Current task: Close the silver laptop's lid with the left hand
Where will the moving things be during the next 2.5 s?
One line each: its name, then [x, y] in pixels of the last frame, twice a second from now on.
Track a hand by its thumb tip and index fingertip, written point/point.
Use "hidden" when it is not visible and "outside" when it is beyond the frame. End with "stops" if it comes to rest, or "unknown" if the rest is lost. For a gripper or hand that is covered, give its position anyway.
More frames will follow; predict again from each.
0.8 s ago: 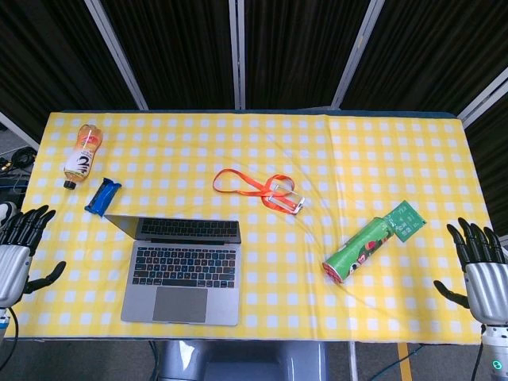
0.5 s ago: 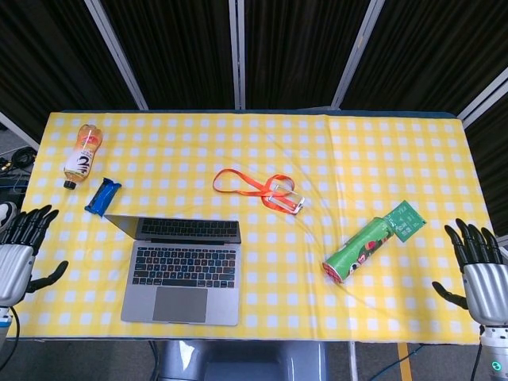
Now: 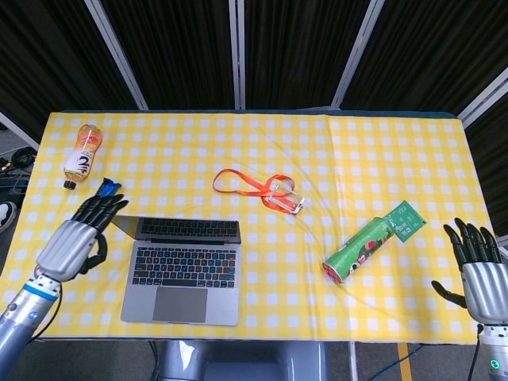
silver laptop: [181, 269] [181, 269] [181, 280] stops
left robot hand: [100, 235]/[128, 202] [152, 225]/[179, 214] [152, 236]/[179, 234] [150, 275]/[177, 275] [154, 288]/[177, 292] [159, 291]/[180, 298]

